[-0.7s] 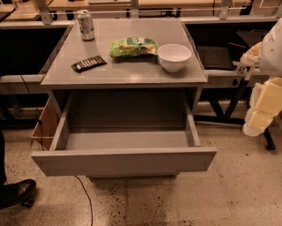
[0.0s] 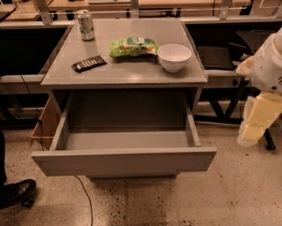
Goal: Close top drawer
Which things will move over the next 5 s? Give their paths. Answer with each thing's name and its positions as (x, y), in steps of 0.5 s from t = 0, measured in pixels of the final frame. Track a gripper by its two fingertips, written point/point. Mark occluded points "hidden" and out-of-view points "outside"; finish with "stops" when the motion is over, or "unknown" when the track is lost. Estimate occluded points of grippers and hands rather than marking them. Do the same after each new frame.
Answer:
grey drawer: (126, 133) (126, 133) (126, 133) (126, 133) (126, 133) (126, 133) (126, 133) (126, 133) (126, 132) (126, 126) (126, 121)
robot gripper: (245, 145)/(240, 141) (227, 155)/(223, 151) (215, 160)/(211, 156) (205, 167)/(201, 164) (193, 184)/(190, 180) (189, 182)/(186, 178) (185, 180)/(183, 176) (181, 176)/(179, 173) (175, 170)/(173, 166) (171, 157)/(169, 154) (169, 147)/(167, 143)

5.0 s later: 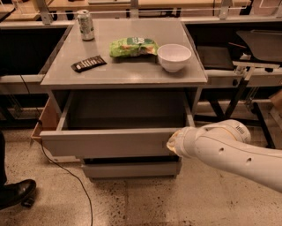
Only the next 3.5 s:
grey drawer: (126, 121) (126, 116) (126, 111) (126, 107) (126, 106) stops
robot gripper: (169, 147)/(167, 143) (166, 138)/(164, 135) (161, 130)/(159, 127) (157, 124)/(155, 121) (156, 123)/(154, 119) (155, 126)/(153, 123) (157, 136)/(155, 133) (174, 142)/(172, 139)

